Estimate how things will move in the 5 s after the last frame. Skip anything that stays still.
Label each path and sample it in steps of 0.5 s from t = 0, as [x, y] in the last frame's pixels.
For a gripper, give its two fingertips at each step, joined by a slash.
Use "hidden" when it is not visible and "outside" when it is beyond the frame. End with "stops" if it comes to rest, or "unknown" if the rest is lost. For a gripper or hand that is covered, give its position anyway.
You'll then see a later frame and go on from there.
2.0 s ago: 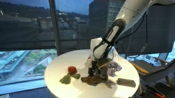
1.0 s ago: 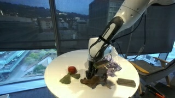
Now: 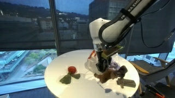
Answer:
brown plush animal: [112, 75] [129, 65] [126, 59] [119, 55] [112, 51] [105, 55] [103, 59] [103, 61] stops
gripper: [107, 71]/[106, 72] [124, 61]/[123, 62] [129, 49]/[128, 50] [120, 44]/[119, 45] [112, 47]/[111, 48] [99, 53]/[98, 53] [99, 57]/[98, 58] [98, 56]/[93, 58] [106, 53]/[97, 56] [100, 52]/[91, 55] [88, 54]/[78, 56]

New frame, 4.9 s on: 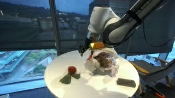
red plush radish with green leaves: [70, 75] [70, 75] [70, 75] [70, 75] [69, 76] [70, 76] [72, 76] [79, 71] [92, 62] [102, 58] [110, 59]
gripper: [91, 54]/[82, 56] [82, 60]/[73, 62] [81, 62]/[74, 64] [79, 65]/[71, 68] [76, 69]/[68, 72] [74, 72]/[70, 73] [74, 71]/[73, 71] [81, 64]/[80, 65] [95, 56]/[94, 56] [106, 49]/[104, 49] [118, 57]/[117, 57]

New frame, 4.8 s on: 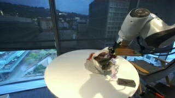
brown plush animal: [103, 60] [104, 60] [104, 61] [103, 62] [103, 63] stops
red plush radish with green leaves: [108, 59] [113, 60] [111, 59] [108, 58] [107, 59] [106, 58] [105, 57] [106, 58] stops
gripper: [114, 55]/[113, 55] [122, 57]/[120, 57] [117, 55]/[116, 55] [110, 54]/[109, 54] [107, 60]/[106, 59] [108, 59]/[107, 59] [111, 57]/[106, 57] [118, 55]/[109, 55] [114, 53]/[105, 54] [106, 55]/[97, 56] [99, 61]/[90, 63]

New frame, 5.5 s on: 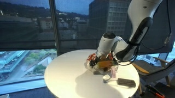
gripper: [101, 66]/[92, 68] [104, 65]/[95, 67] [104, 65]/[96, 66] [102, 67]/[96, 68] [100, 67]/[99, 67] [97, 66]/[97, 66] [94, 67]/[93, 67] [93, 64]/[93, 64] [100, 61]/[94, 62] [102, 64]/[94, 66] [103, 64]/[96, 67]

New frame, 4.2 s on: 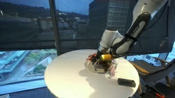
brown plush animal: [103, 65] [103, 65] [103, 65] [103, 65] [103, 65] [103, 65] [103, 65] [103, 65] [101, 65] [100, 65] [99, 63]
purple patterned cloth: [112, 67] [112, 67] [112, 67] [112, 67] [111, 68] [111, 68] [111, 68] [110, 68] [110, 68] [109, 69] [108, 69]
gripper: [100, 63]/[93, 65] [103, 64]/[96, 66] [102, 64]/[95, 67] [101, 64]/[94, 68] [101, 65]/[94, 69] [101, 66]/[96, 69] [98, 67]/[96, 68] [96, 68]/[95, 69] [92, 69]/[91, 69] [89, 66]/[89, 66] [85, 60]/[85, 60]

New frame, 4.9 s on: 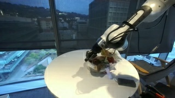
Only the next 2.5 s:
red plush radish with green leaves: [108, 61] [107, 61] [107, 61] [106, 63] [106, 64] [106, 65]
purple patterned cloth: [108, 69] [105, 70] [103, 70] [103, 71] stops
gripper: [86, 61]/[85, 61] [84, 54]/[83, 54] [85, 47]/[85, 47] [94, 48]/[90, 48] [102, 54]/[93, 56] [112, 51]/[102, 53]

